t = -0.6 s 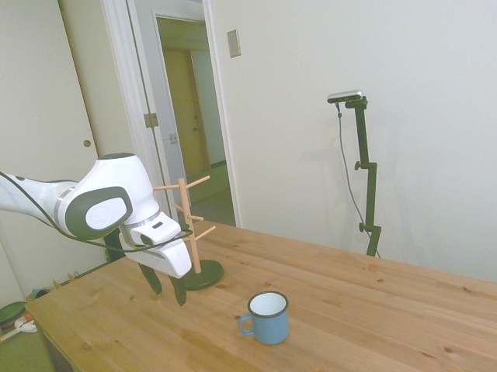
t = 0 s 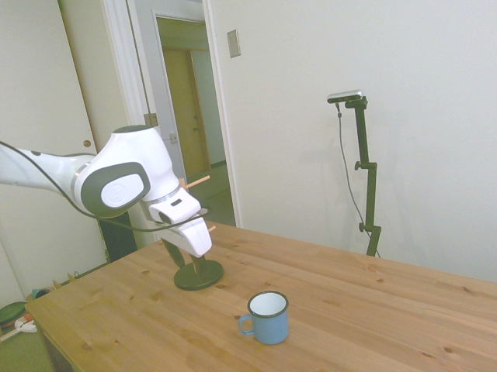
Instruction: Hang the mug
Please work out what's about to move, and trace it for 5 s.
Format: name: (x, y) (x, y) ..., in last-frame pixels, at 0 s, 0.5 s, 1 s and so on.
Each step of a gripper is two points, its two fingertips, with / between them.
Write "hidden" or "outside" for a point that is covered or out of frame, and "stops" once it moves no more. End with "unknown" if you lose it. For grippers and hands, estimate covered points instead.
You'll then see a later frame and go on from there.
blue mug: (267, 318) (267, 318) (267, 318) (267, 318) (268, 318) (269, 319) (275, 322) (279, 305) (277, 265) (268, 233) (249, 213)
gripper: (204, 277)/(184, 265) (247, 275)/(231, 258) (268, 294)/(252, 275) (275, 306)/(260, 286) (278, 314)/(263, 293) (276, 312)/(266, 298) (274, 308)/(269, 302) (273, 303)/(272, 303) (276, 264)/(275, 264) (255, 206)/(254, 206) (236, 193)/(236, 192)

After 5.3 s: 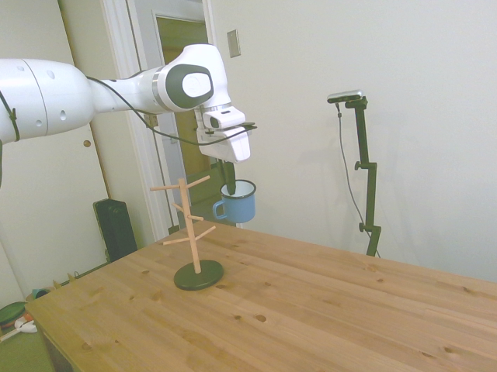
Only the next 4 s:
blue mug: (237, 202) (231, 206) (228, 208) (225, 210) (222, 212) (219, 213) stops
gripper: (231, 191)/(230, 191) (224, 196)/(224, 196) (224, 200)/(224, 200) (220, 202)/(220, 201) (218, 203)/(218, 203) (215, 205)/(215, 205) stops

